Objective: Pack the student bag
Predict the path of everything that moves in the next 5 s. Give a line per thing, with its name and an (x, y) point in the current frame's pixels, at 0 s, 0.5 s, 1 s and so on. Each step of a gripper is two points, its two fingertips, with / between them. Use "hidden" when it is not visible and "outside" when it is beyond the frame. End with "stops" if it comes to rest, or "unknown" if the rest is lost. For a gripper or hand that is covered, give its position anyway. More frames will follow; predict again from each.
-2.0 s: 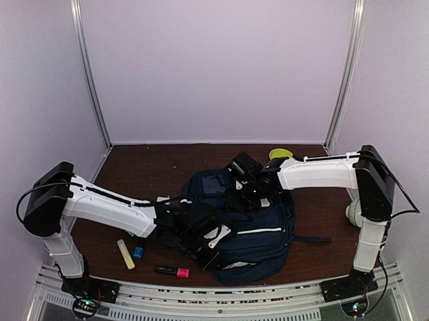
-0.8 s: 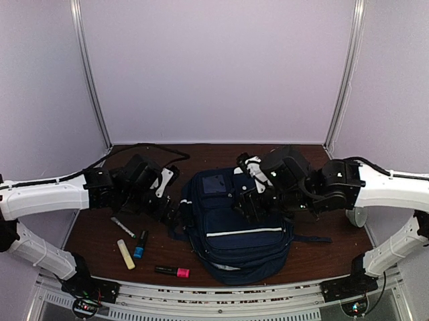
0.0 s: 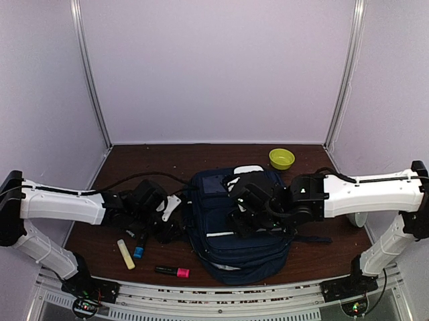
left gripper: (174, 241)/(187, 234) (184, 241)/(192, 233) (187, 241)/(194, 236) (183, 242)/(191, 236) (181, 244)/(190, 237) (181, 255)/(190, 248) (180, 256)/(188, 249) (168, 242)/(179, 231) (167, 241)/(179, 230) (169, 241)/(180, 232) (171, 243)/(181, 235)
right gripper: (229, 223)/(239, 236) (228, 222)/(239, 236) (231, 223)/(241, 236) (219, 217)/(229, 231) (206, 217)/(214, 226) (200, 217)/(205, 221) (195, 212)/(200, 216) (196, 211)/(202, 216) stops

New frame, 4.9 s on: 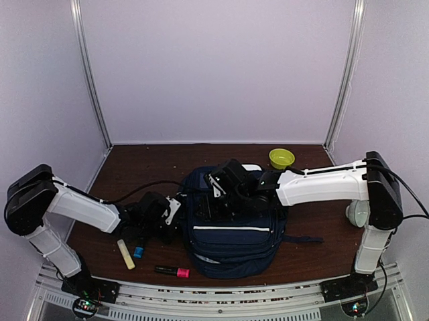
navy blue backpack: (233, 221) (232, 222) (231, 223) (229, 222) (230, 220) (226, 219) (223, 218) (222, 217) (217, 212) stops
left gripper: (172, 242)/(181, 235) (170, 244)/(179, 236) (169, 249)/(178, 242) (173, 258)/(182, 252) (187, 268)/(195, 262) (171, 258)/(181, 250) (164, 252)/(174, 243) (167, 244)/(176, 235) (161, 228)/(167, 222) (159, 227)/(164, 223) (167, 241)/(171, 237)
right gripper: (196, 213)/(206, 220) (189, 206)/(196, 213) (182, 204)/(186, 209) (177, 204)/(182, 209) (180, 200)/(185, 205) (203, 189)/(210, 195) (219, 208)/(228, 217) (212, 237)/(221, 246) (191, 219)/(199, 226) (180, 208)/(186, 214) (186, 210)/(191, 215)

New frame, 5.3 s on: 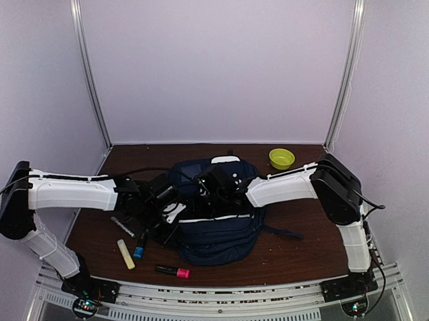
navy blue backpack: (217, 210) (226, 203) stops
left gripper: (172, 245)/(176, 241) (203, 247)/(209, 243) (211, 256)/(222, 252) (164, 232)/(180, 227) (161, 234)/(175, 228) (160, 234)/(174, 228) (160, 234)/(174, 228) (161, 234)/(175, 228) (171, 231)/(183, 223) (185, 221)/(192, 213) (186, 222)/(192, 215)
right gripper: (190, 212)/(195, 217) (219, 206)/(225, 211) (231, 198)/(238, 206) (231, 205)/(240, 216) (204, 222)/(215, 233) (192, 232)/(200, 241) (193, 231)/(202, 239) (197, 227)/(202, 234) (203, 229)/(207, 234) (212, 235)/(216, 239) (228, 234)/(232, 239)

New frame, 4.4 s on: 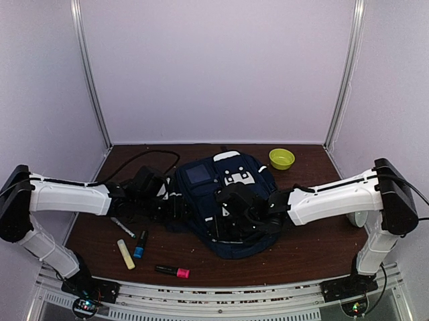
left gripper: (185, 221)/(192, 213) (185, 222)/(192, 215) (186, 223)/(191, 217) (186, 222)/(190, 217) (183, 218)/(190, 211) (193, 237)/(204, 222) (214, 246)/(226, 238) (232, 244)/(244, 238) (232, 241)/(242, 235) (231, 237)/(240, 231) (223, 233)/(231, 227)
right gripper: (210, 235)/(214, 239) (226, 234)/(230, 239) (242, 234)/(246, 238) (255, 234)/(259, 238) (255, 231)/(258, 236) (255, 230)/(258, 235) (269, 227)/(272, 232) (270, 224)/(273, 229) (270, 222)/(273, 227) (270, 221)/(273, 225) (270, 217)/(273, 222)

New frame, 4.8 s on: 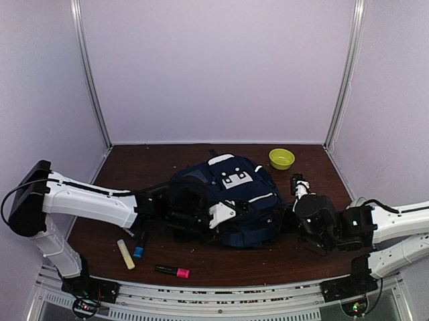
navy blue backpack: (228, 201) (222, 203) (216, 204) (214, 209) (214, 216) (214, 219) (214, 219) (213, 221) (212, 225) (212, 228) (219, 224)
left gripper: (231, 235)/(239, 229) (207, 228)/(214, 222) (183, 220)/(188, 216) (187, 225)/(192, 220) (218, 237)/(226, 231) (229, 251)/(239, 243) (228, 256)/(238, 248) (218, 256)/(227, 250) (210, 262)/(218, 256) (207, 266)/(214, 261) (212, 260)/(219, 255)
right gripper: (270, 219)/(273, 224) (270, 214)/(273, 218) (270, 208)/(272, 212) (269, 207)/(271, 211) (269, 211)/(271, 215) (270, 211)/(273, 216) (272, 207)/(275, 213) (268, 200)/(272, 208) (266, 188)/(272, 200) (262, 191)/(268, 201) (266, 200)/(270, 206)

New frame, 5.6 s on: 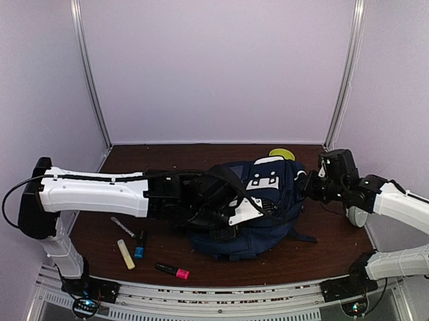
left gripper: (230, 238)/(237, 233) (217, 244)/(226, 239) (211, 239)/(223, 232) (215, 233)/(228, 222) (213, 234)/(225, 223) (211, 242)/(222, 233) (211, 250)/(220, 242) (212, 258)/(220, 250) (211, 258)/(219, 251) stops
right gripper: (300, 187)/(303, 191) (302, 210)/(306, 215) (294, 212)/(301, 221) (270, 219)/(279, 231) (262, 227)/(269, 237) (268, 230)/(274, 240) (272, 235)/(277, 243) (261, 245)/(266, 253) (258, 252)/(262, 259) stops

